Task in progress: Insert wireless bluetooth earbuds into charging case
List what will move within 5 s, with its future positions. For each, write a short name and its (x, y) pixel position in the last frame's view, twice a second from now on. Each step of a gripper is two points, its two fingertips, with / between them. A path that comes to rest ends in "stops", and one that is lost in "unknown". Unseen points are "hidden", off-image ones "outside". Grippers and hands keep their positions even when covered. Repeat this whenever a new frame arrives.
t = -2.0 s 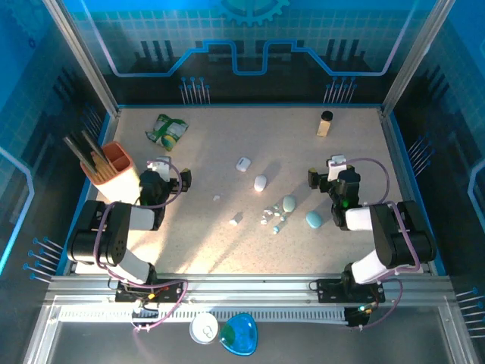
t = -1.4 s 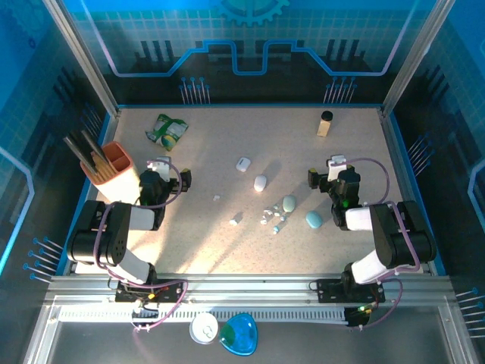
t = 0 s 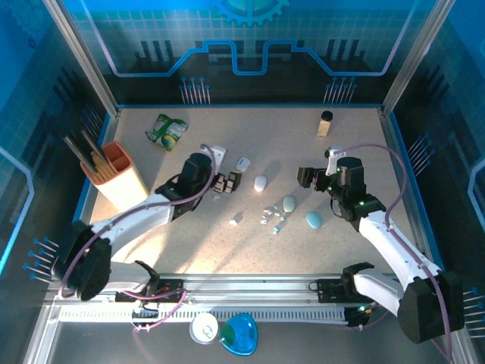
pale pink charging case: (260, 183) (260, 183) (260, 183) (260, 183) (260, 183) (261, 183) (260, 181) (255, 178) (250, 175) (250, 171) (254, 165)
robot's left gripper: (212, 161)/(237, 172) (247, 169)/(272, 176) (250, 174)/(271, 180) (251, 175)/(268, 180) (255, 178)/(269, 181) (259, 178)/(267, 180) (255, 180)/(264, 181) (249, 168)/(255, 163) (242, 172)/(243, 164) (241, 170)/(241, 162) (241, 171)/(241, 160)
robot's right gripper: (305, 168)/(331, 169) (302, 177)/(327, 180) (298, 183)/(322, 187) (300, 187)/(323, 192) (303, 185)/(324, 191) (301, 185)/(323, 191) (297, 184)/(317, 188) (272, 174)/(290, 172) (250, 166)/(265, 161) (242, 172)/(252, 168) (243, 170)/(248, 169)

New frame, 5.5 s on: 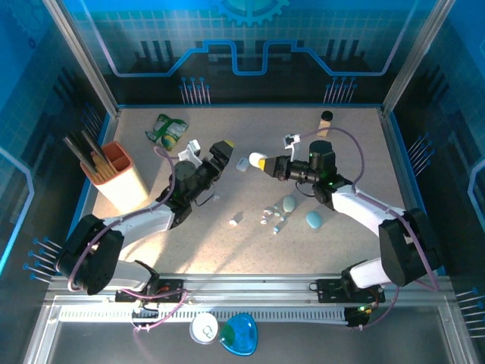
pale pink charging case: (258, 160) (253, 163) (248, 167) (244, 168) (243, 169) (243, 170) (244, 172) (244, 175) stops
robot's left gripper: (225, 157)/(232, 143) (236, 155)/(249, 173) (245, 169)/(250, 194) (246, 169)/(250, 190) (245, 164)/(250, 184) (246, 165)/(250, 182) (247, 169)/(249, 180) (247, 173)/(249, 183) (247, 176)/(249, 185) stops
robot's right gripper: (261, 161)/(264, 161) (265, 161)/(266, 163) (252, 164)/(251, 168) (248, 164)/(247, 169) (248, 167)/(247, 171) (248, 168)/(247, 172) (248, 169)/(247, 173) (261, 159)/(260, 171) (267, 159)/(275, 150) (249, 189)/(255, 162) (249, 184)/(258, 157)

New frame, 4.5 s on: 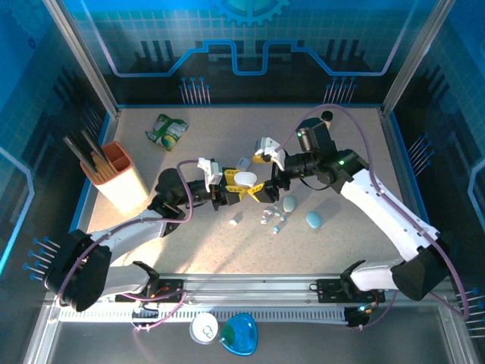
pale pink charging case: (245, 180) (245, 178) (243, 175) (242, 173) (240, 170) (232, 164) (224, 157) (217, 152) (215, 154) stops
robot's left gripper: (247, 177)/(249, 187) (247, 177)/(249, 186) (247, 177)/(249, 187) (246, 175)/(249, 184) (242, 171)/(245, 180) (232, 163)/(236, 171) (224, 159)/(228, 167) (220, 154)/(224, 162) (216, 155)/(221, 164) stops
robot's right gripper: (249, 189)/(255, 161) (249, 184)/(258, 157) (252, 162)/(266, 139) (263, 166)/(279, 143) (274, 177)/(288, 173) (259, 202)/(273, 200) (235, 211)/(247, 207) (224, 216)/(234, 211) (225, 224)/(233, 219) (229, 226)/(234, 223) (230, 225)/(234, 223)

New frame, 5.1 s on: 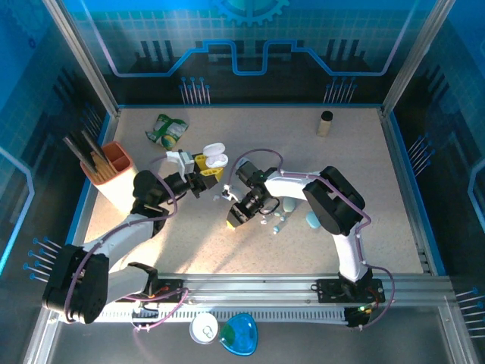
pale pink charging case: (215, 156) (216, 158) (218, 160) (220, 161) (224, 163) (230, 171) (230, 171) (230, 170) (228, 168) (224, 162) (222, 161)
pale pink earbud: hidden hidden hidden hidden hidden hidden hidden (233, 174) (233, 172) (230, 165) (228, 164)
robot's left gripper: (218, 158)/(222, 166) (218, 160)/(222, 168) (219, 161)/(224, 169) (222, 162)/(226, 170) (227, 166)/(231, 174) (232, 172)/(235, 181) (232, 172)/(235, 181) (232, 172)/(235, 181) (230, 169)/(233, 178) (226, 163)/(230, 172) (225, 162)/(228, 171)
robot's right gripper: (230, 225)/(234, 224) (240, 217)/(243, 215) (267, 189)/(271, 189) (278, 188)/(281, 188) (273, 184)/(275, 183) (249, 170)/(251, 169) (238, 170)/(240, 168) (238, 172)/(240, 169) (245, 168)/(258, 158) (251, 170)/(264, 170) (216, 180)/(227, 179)

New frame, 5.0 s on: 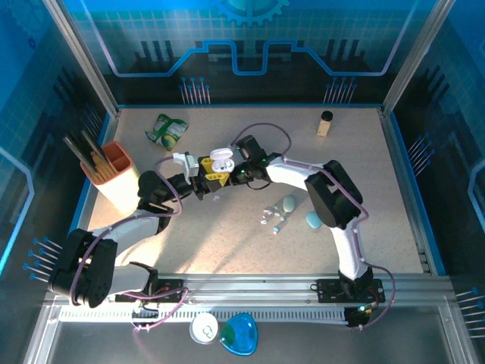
pale pink charging case: (222, 161) (221, 161) (220, 162) (220, 163) (219, 163) (218, 163) (216, 162) (212, 160) (203, 151) (196, 145) (184, 137)
pale pink earbud: (228, 164) (227, 164) (226, 165) (226, 166) (225, 165) (224, 165) (222, 164) (219, 161) (210, 152) (202, 145) (190, 137)
pale pink earbud: (216, 198) (216, 198) hidden hidden (216, 201) (217, 202) hidden hidden (225, 215) (225, 215) hidden
robot's left gripper: (225, 162)/(228, 171) (223, 162)/(226, 171) (222, 164)/(226, 173) (221, 164)/(225, 173) (221, 164)/(225, 173) (220, 164)/(224, 173) (219, 164)/(223, 173) (214, 160)/(219, 169) (204, 152)/(211, 159) (196, 145)/(204, 151) (184, 137)/(192, 142)
robot's right gripper: (215, 181)/(226, 180) (204, 191)/(213, 188) (212, 201)/(220, 198) (215, 204)/(223, 202) (203, 192)/(211, 190) (208, 203)/(215, 200) (218, 211)/(225, 208) (222, 210)/(231, 207) (230, 196)/(241, 192) (232, 204)/(245, 197) (222, 210)/(231, 203)

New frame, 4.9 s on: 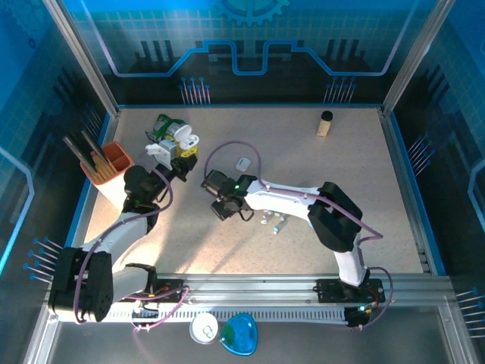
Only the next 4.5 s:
pale pink charging case: (186, 138) (175, 130) (174, 130) (176, 130) (180, 131) (208, 143) (232, 158) stops
pale pink earbud: (192, 138) (181, 130) (180, 130) (182, 130) (186, 132) (214, 145) hidden hidden hidden hidden
robot's left gripper: (187, 140)/(195, 145) (176, 132)/(185, 136) (175, 132)/(184, 136) (176, 132)/(185, 136) (181, 133)/(189, 137) (209, 145)/(215, 151) (232, 158)/(237, 167) stops
robot's right gripper: (222, 208)/(233, 201) (222, 213)/(230, 205) (222, 215)/(227, 208) (223, 214)/(226, 211) (233, 211)/(236, 208) (241, 176)/(243, 175) (230, 162)/(232, 161) stops

